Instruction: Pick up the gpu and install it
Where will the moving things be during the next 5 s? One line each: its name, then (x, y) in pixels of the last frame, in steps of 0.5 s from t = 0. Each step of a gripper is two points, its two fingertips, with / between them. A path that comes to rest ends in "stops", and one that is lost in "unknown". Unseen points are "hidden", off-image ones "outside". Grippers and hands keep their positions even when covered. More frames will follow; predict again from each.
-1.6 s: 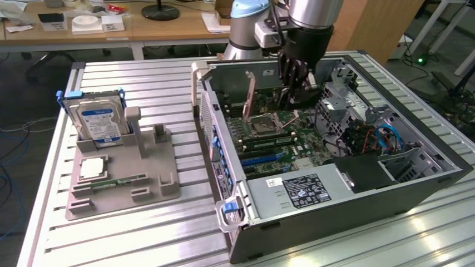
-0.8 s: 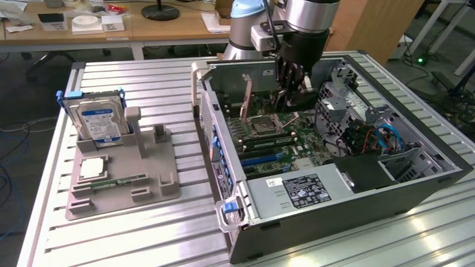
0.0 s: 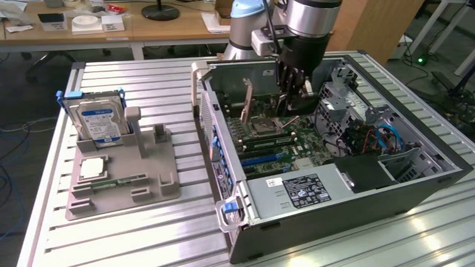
graphics card with metal bracket: (281, 107) (278, 111) (276, 113) (277, 115) (276, 117) (274, 119) (273, 122) (271, 125) (269, 127) (268, 129) (267, 131)
gripper: (283, 110)/(287, 116) (279, 113)/(283, 119) (280, 117)/(283, 123) (280, 118)/(283, 124) (281, 120)/(284, 127) (279, 121)/(282, 128) (277, 124)/(280, 130) (275, 127)/(278, 133) (274, 130)/(276, 136) (272, 132)/(275, 138) (271, 133)/(274, 139)

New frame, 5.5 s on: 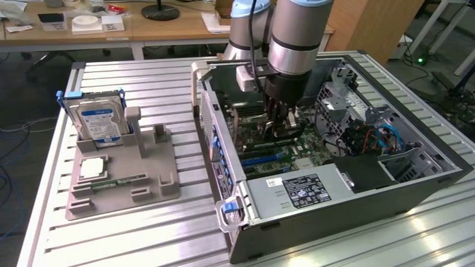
graphics card with metal bracket: (267, 133) (266, 133) (266, 134) (266, 136) (265, 137) (265, 138) (264, 140) stops
gripper: (271, 135)/(274, 141) (270, 135)/(273, 142) (270, 137)/(273, 143) (270, 138)/(273, 144) (270, 140)/(273, 146) (270, 141)/(272, 147) (269, 143)/(271, 149) stops

